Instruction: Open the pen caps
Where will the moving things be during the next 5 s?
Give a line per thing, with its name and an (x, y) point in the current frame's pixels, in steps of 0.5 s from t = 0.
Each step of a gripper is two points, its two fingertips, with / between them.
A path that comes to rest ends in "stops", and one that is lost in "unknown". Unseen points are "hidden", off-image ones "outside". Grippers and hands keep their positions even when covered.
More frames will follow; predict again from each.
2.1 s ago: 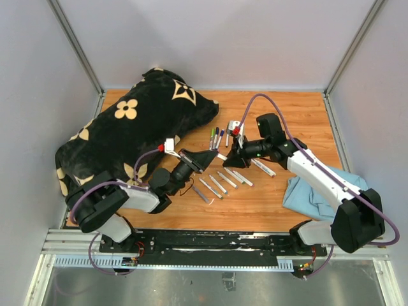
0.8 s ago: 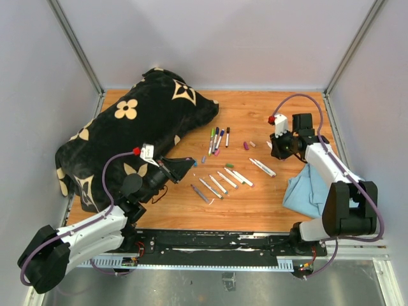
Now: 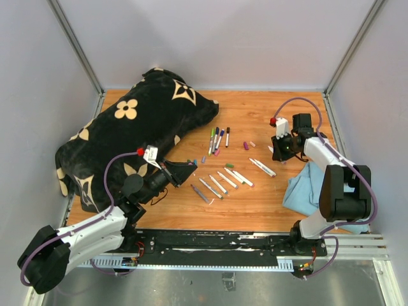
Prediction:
white marker body with pink tip: (277, 155) (275, 154) (274, 156) (272, 161) stops
pink-purple marker cap: (191, 164) (192, 165) (193, 165) (193, 165) (193, 166) (197, 168) (212, 168) hidden hidden hidden hidden
robot's left gripper: (195, 164)/(196, 165) (195, 165)/(196, 165) (196, 166)/(197, 166) (197, 166)/(197, 166) (197, 166)/(198, 167) (200, 169)/(200, 169) (220, 167)/(221, 167) (252, 150)/(254, 150) (261, 137)/(262, 137) (257, 139)/(259, 139) (254, 139)/(260, 139)
robot's right gripper: (274, 158)/(276, 157) (273, 158)/(275, 157) (271, 159)/(273, 158) (270, 162)/(273, 161) (270, 164)/(274, 162) (270, 159)/(277, 154) (266, 152)/(275, 145) (279, 142)/(290, 137) (282, 141)/(294, 137) stops

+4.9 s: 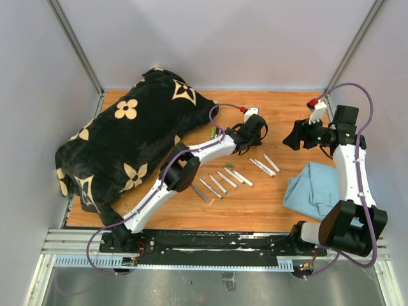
white marker body with lime green tip: (211, 144) hidden hidden (211, 144) (211, 144) (211, 144) (210, 144) (207, 143) (204, 142) (217, 148) (230, 147)
lime green marker cap: (212, 133) (212, 133) hidden hidden hidden hidden hidden hidden (210, 129) (222, 133) (233, 131)
robot's left gripper: (254, 139)/(259, 139) (254, 137)/(262, 137) (241, 128)/(254, 132) (216, 136)/(230, 142) (208, 134)/(217, 137) (209, 137)/(214, 139) (209, 140)/(213, 142) (207, 140)/(209, 141) (204, 137)/(206, 138) (218, 145)/(219, 145) (233, 144)/(233, 145)
robot's right gripper: (284, 141)/(296, 137) (283, 141)/(295, 137) (281, 142)/(292, 137) (279, 143)/(289, 138) (279, 144)/(289, 138) (279, 145)/(289, 139) (279, 145)/(289, 139) (278, 145)/(288, 139) (263, 151)/(270, 144) (238, 156)/(244, 148) (231, 157)/(236, 151)

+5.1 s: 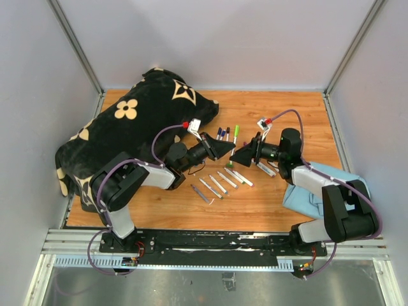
white marker body with lime green tip: (234, 146) (234, 145) (233, 148) (233, 154) (230, 160) (227, 163) (226, 165) (224, 167) (222, 169) stops
lime green marker cap: (237, 131) (235, 129) (231, 133) (230, 140) (226, 146) (222, 150) (219, 153) (217, 156) (216, 157) (215, 156) (207, 149)
robot's left gripper: (234, 144)/(235, 144) (232, 146)/(234, 146) (199, 148)/(209, 160) (193, 161)/(202, 177) (201, 165)/(206, 182) (203, 165)/(205, 182) (208, 165)/(210, 178) (212, 157)/(215, 168) (219, 154)/(220, 158) (220, 156)/(220, 157) (217, 154)/(217, 155)
robot's right gripper: (230, 157)/(235, 152) (229, 158)/(229, 157) (230, 158)/(230, 158) (232, 167)/(232, 167) (230, 173)/(230, 172) (228, 177)/(228, 176) (227, 177)/(227, 177) (225, 181)/(225, 180) (224, 183)/(224, 183) (224, 183)/(222, 176) (217, 177)/(217, 176)

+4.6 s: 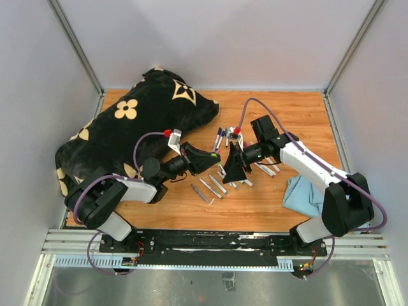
white marker body with lime green tip: (222, 169) (220, 170) (228, 163) (272, 150) (278, 156) (282, 160) (280, 160) stops
lime green marker cap: (215, 156) (204, 147) (172, 128) (177, 152) (178, 157) (178, 162) (178, 162) (180, 163) (197, 167) (232, 159) hidden
robot's left gripper: (220, 157)/(220, 158) (209, 145)/(209, 146) (175, 124)/(176, 124) (181, 151)/(182, 151) (181, 157)/(181, 158) (181, 158)/(182, 159) (182, 159)/(182, 160) (182, 160)/(183, 161) (199, 166)/(200, 166) (242, 157)/(243, 158) (270, 136)/(272, 136)
robot's right gripper: (222, 181)/(221, 174) (215, 176)/(215, 176) (226, 172)/(226, 171) (275, 154)/(276, 153) (282, 160)/(284, 160) (282, 164)/(283, 163) (280, 165)/(285, 162) (279, 164)/(285, 161) (277, 160)/(286, 156) (280, 146)/(292, 140) (293, 141)/(308, 137)

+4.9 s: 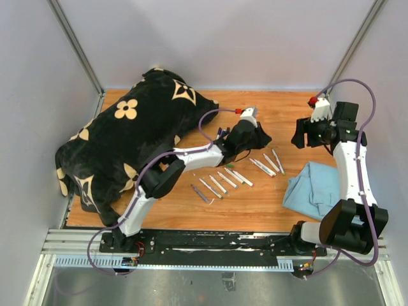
robot's left gripper: (269, 138)/(270, 138) (268, 136)/(270, 136) (265, 139)/(268, 139) (264, 139)/(269, 139) (260, 131)/(269, 132) (216, 138)/(233, 147) (206, 137)/(223, 145) (207, 138)/(223, 146) (207, 135)/(224, 143) (207, 131)/(223, 139) (210, 128)/(223, 134)
robot's right gripper: (292, 141)/(307, 137) (296, 140)/(311, 138) (295, 140)/(310, 138) (294, 140)/(309, 138) (290, 141)/(304, 138) (284, 143)/(296, 137) (282, 144)/(293, 138) (281, 145)/(292, 139) (281, 145)/(291, 139) (278, 146)/(288, 139) (275, 147)/(285, 140)

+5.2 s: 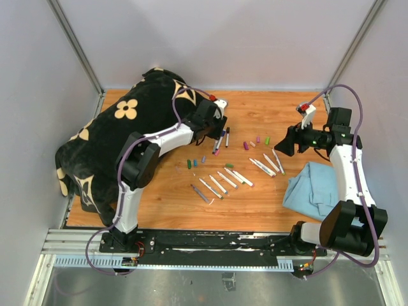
white marker with dark blue cap: (217, 140) (217, 140) (214, 140) (211, 140) (209, 140) (207, 140) (208, 136) (212, 138) (217, 142) (228, 142) (228, 141)
robot's left gripper: (214, 129)/(222, 133) (214, 136)/(219, 138) (213, 137)/(217, 140) (208, 138)/(212, 139) (208, 139)/(210, 140) (206, 139)/(208, 139) (207, 135)/(209, 135) (209, 138)/(210, 139) (217, 142)/(218, 143) (227, 140)/(228, 141) (228, 141)/(229, 142)
robot's right gripper: (275, 147)/(285, 140) (274, 147)/(284, 140) (274, 147)/(284, 140) (274, 147)/(284, 141) (273, 148)/(283, 141) (270, 149)/(279, 141) (257, 154)/(264, 146) (249, 153)/(254, 146) (233, 158)/(238, 149) (226, 152)/(231, 144) (223, 152)/(223, 151)

